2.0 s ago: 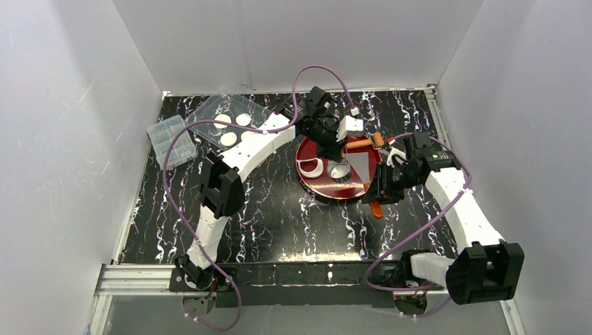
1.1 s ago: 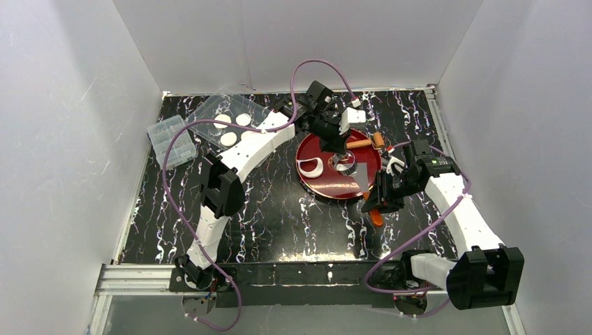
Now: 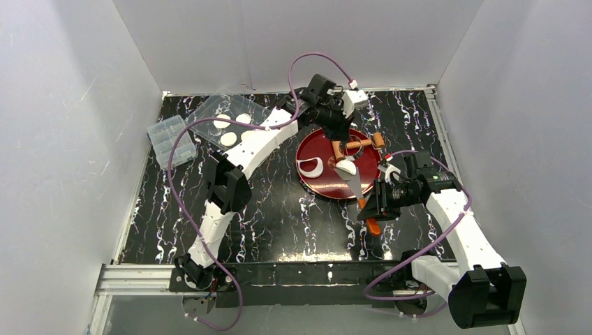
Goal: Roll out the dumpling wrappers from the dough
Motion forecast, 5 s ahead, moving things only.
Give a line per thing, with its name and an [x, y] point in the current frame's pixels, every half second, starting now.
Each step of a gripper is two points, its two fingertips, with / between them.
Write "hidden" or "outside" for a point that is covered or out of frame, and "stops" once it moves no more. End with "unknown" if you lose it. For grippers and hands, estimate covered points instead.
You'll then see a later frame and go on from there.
metal ring cutter: [352, 147] [336, 123] [319, 132] [316, 153] [323, 167] [329, 180] stops
metal spatula with orange handle: [361, 197] [361, 191] [363, 177] [366, 164] [368, 156] [369, 147] [369, 143] [368, 140] [353, 143] [324, 153] [303, 161]
round white dough wrapper: [346, 167] [349, 162] [352, 147] [355, 132] [359, 123] [363, 114] [362, 110] [361, 108] [342, 113] [307, 127] [282, 140]
clear plastic tray: [239, 129] [239, 129] [239, 129] [239, 129] [239, 129] [239, 129] [235, 128] [232, 128] [234, 135] [238, 151] [241, 161]
round white dough wrapper: [228, 139] hidden hidden hidden hidden hidden hidden hidden hidden hidden [222, 169]
left gripper: [341, 142]/[347, 140] [326, 118]/[332, 116] [310, 127]/[315, 125] [304, 143]/[312, 139] [306, 147]/[318, 137] [308, 150]/[323, 136] [288, 151]/[303, 135] [271, 158]/[283, 147] [258, 168]/[271, 158] [251, 183]/[268, 166] [243, 183]/[262, 160]
right gripper: [360, 217]/[371, 212] [360, 211]/[372, 207] [362, 198]/[373, 194] [363, 185]/[375, 181] [365, 176]/[376, 172] [366, 167]/[378, 163] [366, 163]/[378, 159] [365, 160]/[377, 157] [353, 163]/[364, 159] [329, 172]/[339, 167] [313, 179]/[322, 173]

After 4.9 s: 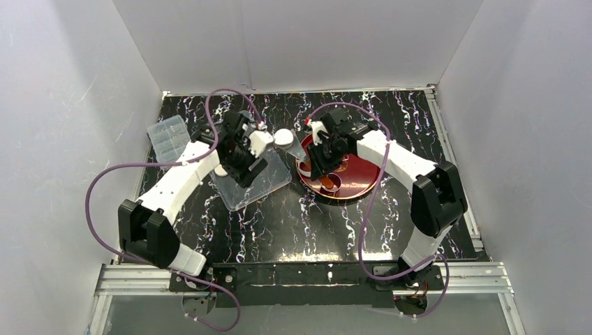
metal spatula with orange handle: [304, 160] [297, 167] [299, 172] [292, 176] [288, 183] [290, 182] [295, 180] [299, 182] [301, 176] [297, 175] [298, 180]
round white dough wrapper: [284, 138] [275, 150] [274, 158] [268, 163] [265, 170] [265, 167] stops
left gripper: [245, 186]/[265, 164] [234, 170]/[245, 142] [233, 170]/[244, 142] stops
right gripper: [314, 178]/[323, 172] [309, 184]/[318, 177] [308, 187]/[316, 179] [299, 192]/[306, 184] [293, 203]/[300, 194] [296, 201]/[302, 192] [304, 196]/[310, 187] [310, 195]/[316, 186] [311, 191]/[318, 184] [307, 188]/[316, 183] [307, 194]/[315, 188]

